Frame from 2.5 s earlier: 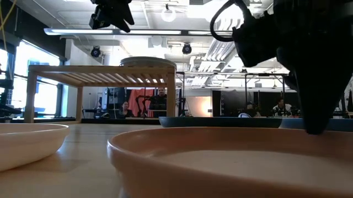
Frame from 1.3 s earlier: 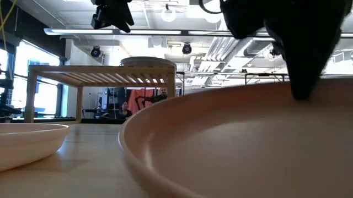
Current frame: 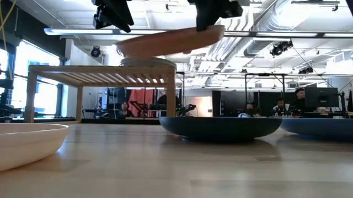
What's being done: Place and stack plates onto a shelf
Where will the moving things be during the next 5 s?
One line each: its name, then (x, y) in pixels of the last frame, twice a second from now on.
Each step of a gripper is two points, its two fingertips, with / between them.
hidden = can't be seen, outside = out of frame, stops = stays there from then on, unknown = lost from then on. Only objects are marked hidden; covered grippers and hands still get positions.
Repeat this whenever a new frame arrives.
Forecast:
terracotta plate: (170, 42) (165, 48) (159, 41) (159, 29) (156, 29) (151, 29) (147, 29) (151, 26) (152, 26) (151, 23) (150, 32)
robot's left gripper: (130, 32)/(133, 27) (130, 32)/(133, 27) (132, 36)/(134, 31) (133, 41)/(136, 36) (134, 40)/(135, 38) (134, 39)/(134, 39) (133, 40)/(133, 40) (136, 40)/(136, 40) (135, 31)/(135, 31) (131, 21)/(131, 21) (129, 41)/(129, 41)
robot's right gripper: (200, 36)/(200, 36) (196, 45)/(196, 45) (187, 39)/(187, 39) (188, 34)/(188, 34) (184, 32)/(184, 32) (184, 31)/(184, 31) (181, 27)/(187, 33) (191, 18)/(197, 24) (198, 25)/(202, 29) (203, 33)/(207, 36) (209, 38)/(213, 41)

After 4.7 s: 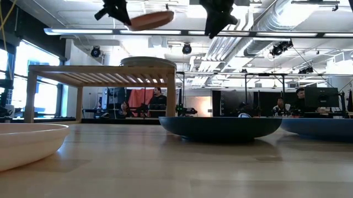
terracotta plate: (150, 21) (149, 39) (149, 52) (148, 56) (147, 56) (148, 58) stops
robot's left gripper: (130, 25)/(130, 25) (129, 47)/(129, 47) (127, 58)/(127, 58) (128, 61)/(128, 61) (126, 61)/(128, 61) (127, 58)/(130, 56) (120, 35)/(122, 33) (99, 19)/(100, 15) (59, 24)/(58, 18) (35, 51)/(33, 46) (4, 76)/outside
robot's right gripper: (206, 36)/(209, 38) (209, 38)/(213, 41) (209, 38)/(213, 41) (210, 38)/(213, 41) (210, 38)/(213, 41) (209, 38)/(213, 41) (211, 34)/(214, 38) (208, 23)/(212, 28) (208, 7)/(214, 13) outside/(216, 5) (204, 7)/(212, 13)

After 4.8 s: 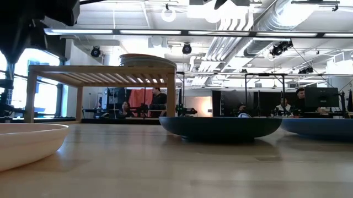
cream plate: (14, 145) (14, 145) (16, 144) (19, 142) (22, 140) (46, 95) (90, 42) (126, 31) (139, 24) (145, 32) (147, 40)
robot's left gripper: (15, 62)/(11, 57) (4, 93)/outside (7, 116)/(2, 115) (2, 133)/outside outside (46, 98)/(46, 98) (90, 63)/(90, 63) (108, 49)/(108, 49) (118, 33)/(118, 33) (121, 36)/(121, 36) (123, 41)/(123, 41)
robot's right gripper: (206, 2)/(214, 8) (204, 8)/(212, 14) (204, 8)/(212, 14) (204, 8)/(212, 15) (204, 8)/(212, 15) (204, 9)/(212, 15) (189, 17)/(195, 22) (167, 11)/(172, 15) (165, 7)/(170, 10) (168, 9)/(173, 12) (171, 15)/(177, 17)

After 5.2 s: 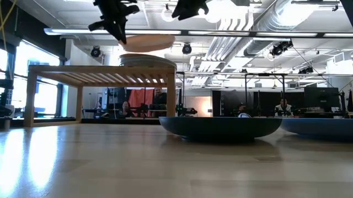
cream plate: (147, 42) (149, 53) (149, 54) stops
robot's left gripper: (124, 44)/(124, 44) (125, 55)/(126, 55) (125, 58)/(125, 58) (124, 59)/(127, 57) (127, 49)/(130, 47) (133, 53)/(136, 51) (133, 65)/(136, 64) (134, 61)/(137, 60) (128, 32)/(130, 29) (106, 20)/(106, 17) (99, 7)/(98, 3)
robot's right gripper: (172, 17)/(177, 19) (174, 20)/(179, 22) (174, 20)/(179, 22) (175, 22)/(180, 24) (176, 24)/(181, 26) (177, 25)/(182, 27) (177, 25)/(182, 27) (177, 25)/(182, 27) (187, 35)/(192, 39) (204, 40)/(211, 46) (252, 62)/(262, 66)

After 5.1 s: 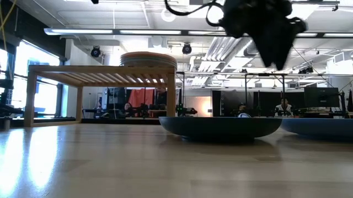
blue plate: (329, 128) (329, 128) (329, 128) (329, 128) (331, 114) (325, 89) (293, 57) (247, 39) (217, 24) (192, 12) (187, 9)
robot's left gripper: (97, 5)/(96, 1) outside outside outside (96, 1)/outside (97, 2)/outside (103, 9)/(103, 7) (107, 19)/(109, 17) (105, 23)/(110, 20) (121, 23)/(128, 19) (138, 21)/(145, 16)
robot's right gripper: (267, 68)/(277, 70) (315, 93)/(323, 91) (334, 124)/(341, 119) (342, 137)/(347, 134) (350, 125)/(350, 125) (326, 82)/(326, 82) (282, 43)/(282, 43) (235, 16)/(235, 16) (223, 2)/(223, 2) stops

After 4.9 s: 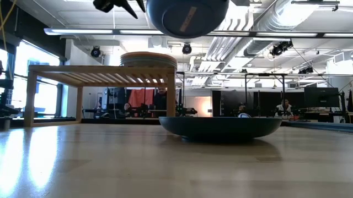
blue plate: (188, 9) (186, 8) (184, 7) (177, 10) (165, 16) (137, 20) (111, 24) (101, 33) (96, 43) (91, 53) (88, 61)
robot's left gripper: (137, 19)/(143, 14) (145, 25)/(152, 20) (148, 26)/(153, 23) (150, 25)/(150, 25) (138, 31)/(138, 31) (112, 29)/(113, 29) (85, 24)/(85, 24) (73, 34)/(73, 34) (64, 51)/(64, 51) (61, 63)/(61, 63) (60, 63)/(62, 63)
robot's right gripper: (223, 0)/(223, 0) (221, 1)/(221, 1) (217, 1)/(217, 1) (214, 0)/outside outside outside (223, 0)/(215, 0) (216, 8)/(210, 7) stops

